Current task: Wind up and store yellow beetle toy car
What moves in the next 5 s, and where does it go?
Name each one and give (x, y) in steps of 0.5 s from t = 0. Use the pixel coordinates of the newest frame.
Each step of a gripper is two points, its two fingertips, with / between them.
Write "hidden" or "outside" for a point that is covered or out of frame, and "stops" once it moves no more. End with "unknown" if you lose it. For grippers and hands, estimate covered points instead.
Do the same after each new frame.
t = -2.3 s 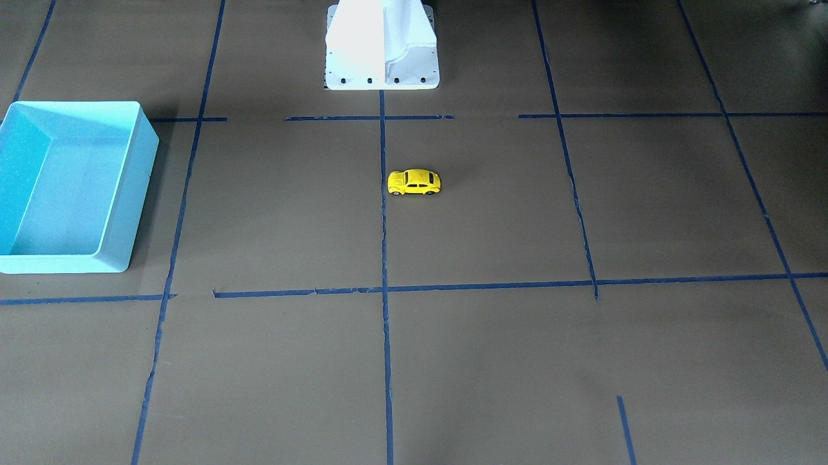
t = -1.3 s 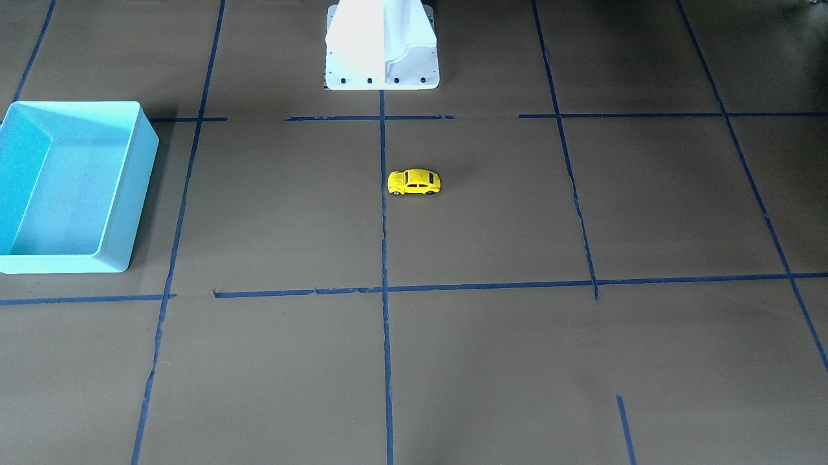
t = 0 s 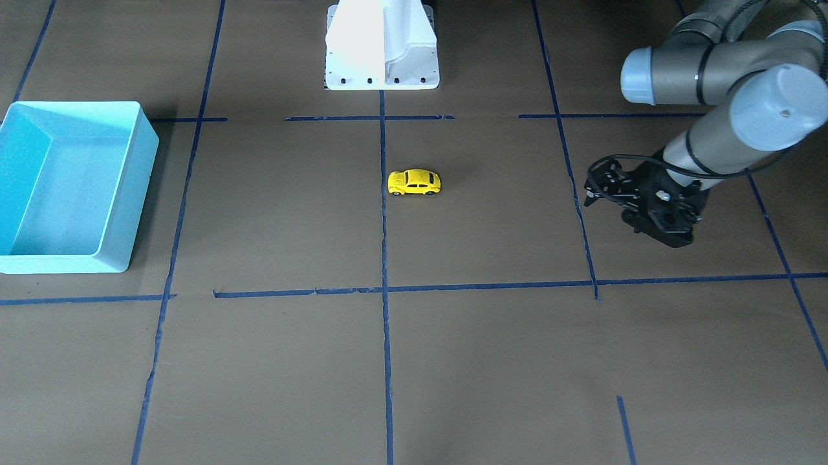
yellow beetle toy car: (414, 182) (414, 182) (414, 182) (414, 182) (414, 182) (414, 182) (414, 182) (414, 182) (411, 181) (409, 180) (396, 190)
robot's left gripper: (638, 227)/(592, 203) (547, 217)/(505, 185) (468, 190)/(430, 154) (400, 155)/(368, 117) (387, 165)/(369, 127) (394, 192)/(392, 153) (396, 198)/(394, 161) (400, 198)/(397, 162) (403, 197)/(400, 164) (396, 192)/(395, 172) (375, 206)/(374, 186)

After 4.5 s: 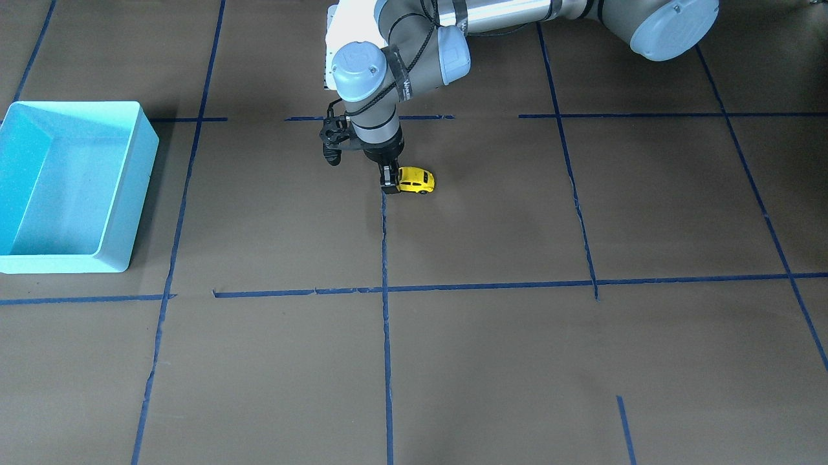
yellow beetle toy car: (409, 180) (396, 190) (384, 201) (376, 209) (378, 212) (380, 214) (382, 215) (393, 219) (408, 223) (419, 220) (431, 216)
robot's left gripper: (396, 192)/(395, 172) (375, 206)/(374, 186) (364, 217)/(364, 196) (363, 220)/(363, 198) (366, 222)/(365, 201) (368, 224)/(367, 203) (369, 225)/(368, 203) (378, 230)/(377, 208) (395, 235)/(393, 213) (404, 234)/(402, 212) (420, 225)/(418, 204)

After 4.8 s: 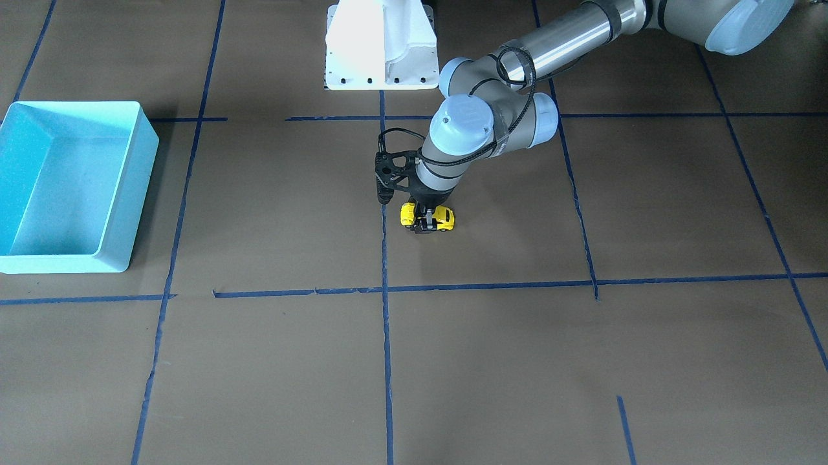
yellow beetle toy car: (427, 217) (439, 215) (451, 213) (461, 214) (470, 214) (473, 213) (472, 211) (416, 202) (301, 188) (229, 179) (179, 173)
robot's left gripper: (414, 228)/(412, 207) (429, 223)/(427, 202) (439, 225)/(437, 204) (452, 225)/(449, 204) (458, 225)/(455, 204) (466, 224)/(464, 203) (467, 223)/(464, 201) (471, 229)/(466, 192) (477, 232)/(471, 195) (513, 243)/(501, 205) (566, 255)/(544, 216)

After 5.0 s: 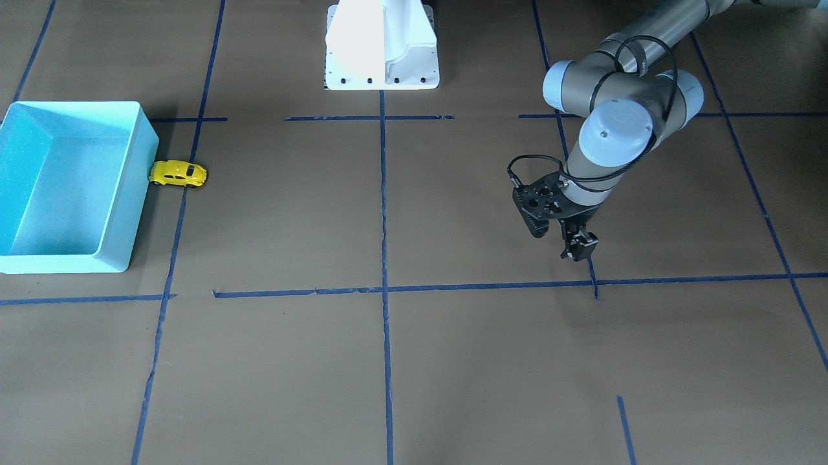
robot's left gripper: (566, 255)/(544, 216) (621, 262)/(590, 224) (683, 254)/(646, 219) (793, 221)/(746, 197) outside/(804, 176) outside stops
robot's right gripper: outside outside outside outside (56, 135)/(2, 173) (125, 139)/(94, 182) (169, 137)/(151, 178) (188, 140)/(175, 178) (188, 157)/(176, 194) (186, 159)/(177, 190) (188, 155)/(182, 173)

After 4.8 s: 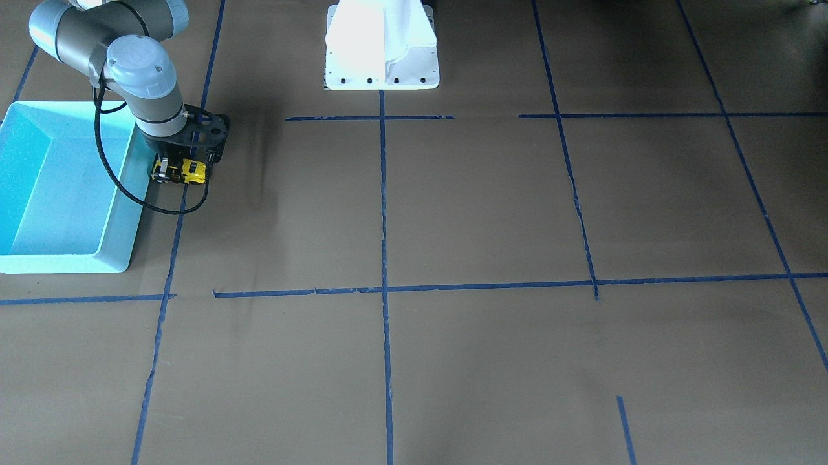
yellow beetle toy car: (180, 169) (144, 153) (107, 137) (79, 165) (73, 179) (78, 186) (83, 193) stops
robot's right gripper: (188, 161)/(182, 179) (171, 137)/(163, 157) (111, 128)/(104, 148) (74, 153)/(69, 174) (76, 175)/(71, 194) (86, 181)/(81, 201) (81, 157)/(68, 199) outside outside outside outside

